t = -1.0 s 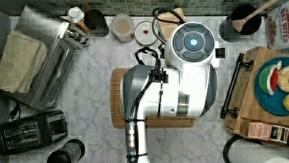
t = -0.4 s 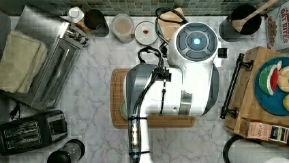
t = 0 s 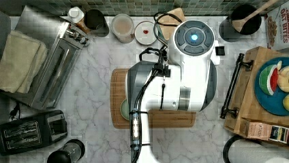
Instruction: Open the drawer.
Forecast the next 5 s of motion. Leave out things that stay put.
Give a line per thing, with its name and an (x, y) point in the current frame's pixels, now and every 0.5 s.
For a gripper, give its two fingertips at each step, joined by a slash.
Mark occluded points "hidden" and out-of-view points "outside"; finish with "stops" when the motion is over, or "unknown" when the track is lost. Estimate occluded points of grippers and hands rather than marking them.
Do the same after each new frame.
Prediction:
wooden drawer with black handle: (263, 95) (263, 95) (263, 95) (263, 95) (263, 95) (263, 95) (263, 95) (263, 95) (263, 95) (260, 95) (253, 93)
gripper: (188, 73)/(169, 58) (202, 63)/(179, 57) (230, 70)/(207, 62) (249, 75)/(226, 66) (250, 76)/(226, 70) (245, 77)/(223, 71) (244, 80)/(222, 75) (242, 88)/(223, 82) (238, 86)/(219, 80) (234, 85)/(216, 79) (229, 83)/(213, 73)

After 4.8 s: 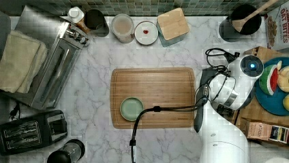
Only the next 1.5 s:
wooden drawer with black handle: (258, 94) (246, 90) (229, 85) (223, 82)
gripper: (232, 85)/(215, 76) (221, 81)/(206, 70) (198, 75)/(182, 66) (191, 71)/(175, 62)

